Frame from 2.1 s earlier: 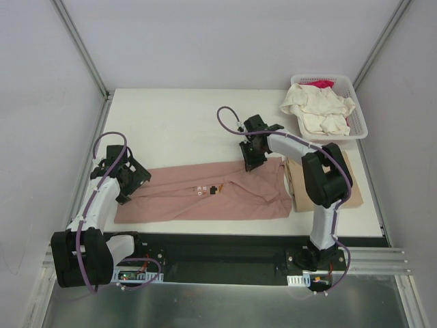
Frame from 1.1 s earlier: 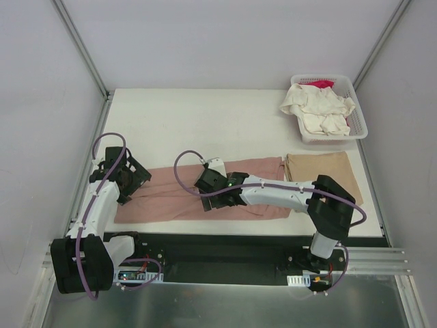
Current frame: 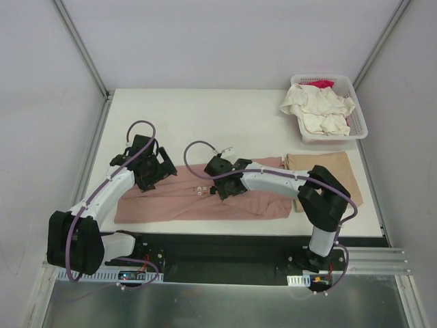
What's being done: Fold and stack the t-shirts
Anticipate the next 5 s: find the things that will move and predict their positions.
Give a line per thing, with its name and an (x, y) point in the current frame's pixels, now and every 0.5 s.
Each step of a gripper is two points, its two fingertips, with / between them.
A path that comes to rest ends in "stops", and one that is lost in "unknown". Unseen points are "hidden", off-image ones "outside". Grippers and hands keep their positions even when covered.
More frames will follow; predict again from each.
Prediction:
pink t-shirt: (208, 192) (208, 192) (207, 190) (207, 180) (213, 165) (215, 163) stops
robot's left gripper: (155, 186)/(175, 173) (157, 184)/(178, 172) (161, 200)/(181, 189) (180, 200)/(200, 189) (230, 188)/(249, 178) (233, 184)/(254, 177) (198, 214)/(220, 208) (198, 226)/(204, 224) (201, 226)/(201, 226) stops
robot's right gripper: (229, 192)/(250, 185) (229, 198)/(252, 190) (230, 200)/(251, 200) (226, 152)/(243, 157) (210, 110)/(223, 117) (220, 99)/(235, 103) (249, 122)/(270, 122) (220, 187)/(241, 177) (207, 185)/(226, 174) (216, 184)/(234, 173) (229, 175)/(249, 167)

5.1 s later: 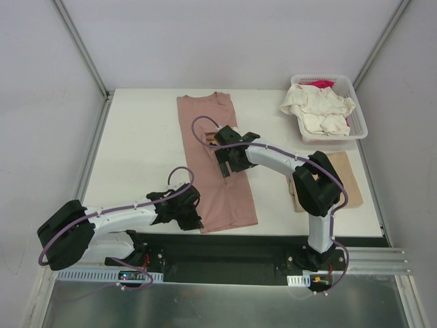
pink t-shirt: (215, 163) (215, 163) (215, 165) (215, 165) (215, 165) (215, 169) (213, 170) (212, 160) (211, 151) stops
robot's left gripper: (200, 227)/(201, 226) (200, 227)/(201, 227) (199, 229)/(200, 229) (199, 230)/(200, 230) (199, 231)/(200, 230) (198, 233)/(199, 233) (195, 239)/(196, 239) (197, 196)/(197, 196) (192, 167)/(192, 167) (189, 162)/(190, 162) (177, 166)/(197, 155)
robot's right gripper: (230, 174)/(250, 166) (210, 158)/(230, 151) (218, 158)/(238, 153) (238, 185)/(259, 181) (248, 223)/(264, 221) (253, 231)/(253, 231) (253, 236)/(253, 236) (238, 188)/(238, 188) (238, 156)/(238, 156) (236, 147)/(236, 147) (226, 148)/(244, 148)

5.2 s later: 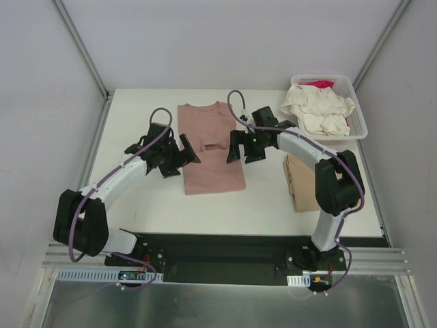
pink t-shirt: (211, 149) (211, 149) (214, 156) (219, 164) (220, 167) (220, 167) (222, 173) (226, 173) (227, 165) (226, 160) (227, 156)
robot's left gripper: (181, 172)/(200, 161) (193, 193)/(211, 182) (192, 200)/(209, 189) (184, 216)/(201, 205) (186, 219)/(197, 213) (196, 215)/(196, 215) (194, 215)/(194, 214) (193, 210)/(193, 209) (196, 165)/(196, 165) (201, 132)/(202, 132) (206, 125)/(206, 125)
robot's right gripper: (228, 162)/(245, 162) (219, 179)/(234, 181) (223, 187)/(239, 189) (228, 209)/(246, 207) (244, 212)/(264, 208) (250, 213)/(257, 212) (249, 216)/(249, 216) (251, 222)/(251, 222) (259, 183)/(259, 183) (263, 156)/(263, 156) (261, 143)/(262, 144)

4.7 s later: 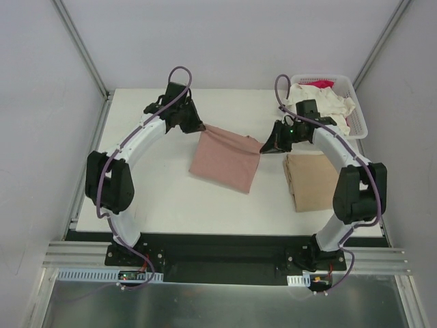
pink t-shirt: (226, 159) (227, 154) (227, 154) (227, 155) (229, 167) (232, 188) (233, 189) (233, 189) (233, 189) (239, 189) (260, 189)
robot's left gripper: (203, 127)/(204, 127) (206, 126)/(207, 126) (199, 131)/(217, 122) (215, 119)/(231, 110) (214, 132)/(230, 122) (199, 165)/(217, 156) (192, 155)/(211, 148) (177, 185)/(197, 177) (177, 189)/(196, 180) stops
robot's right gripper: (262, 151)/(262, 151) (261, 142)/(263, 143) (249, 137)/(265, 143) (236, 127)/(249, 134) (236, 133)/(250, 141) (233, 159)/(249, 164) (253, 156)/(274, 157) (258, 182)/(278, 185) (256, 186)/(265, 188) (255, 185)/(255, 185) (289, 175)/(289, 175)

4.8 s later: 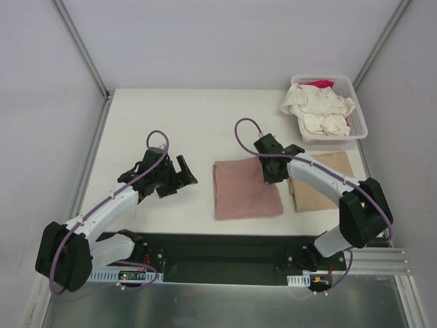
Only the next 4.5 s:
pink t-shirt: (247, 189) (282, 188) (303, 185) (308, 178) (316, 178) (320, 178) stops
robot's left gripper: (177, 190)/(196, 180) (176, 189)/(196, 181) (175, 190)/(195, 182) (176, 189)/(196, 181) (176, 189)/(197, 181) (177, 186)/(198, 179) (177, 186)/(198, 180) (168, 178)/(190, 171) (148, 177)/(171, 167) (144, 183)/(166, 172)
robot's right gripper: (272, 181)/(272, 181) (304, 170)/(304, 170) (315, 165)/(316, 165) (320, 159)/(320, 159) (339, 159)/(339, 159) (344, 160)/(345, 160) (335, 164)/(360, 162) (328, 156)/(354, 166) (281, 176)/(300, 179) (276, 174)/(295, 173)

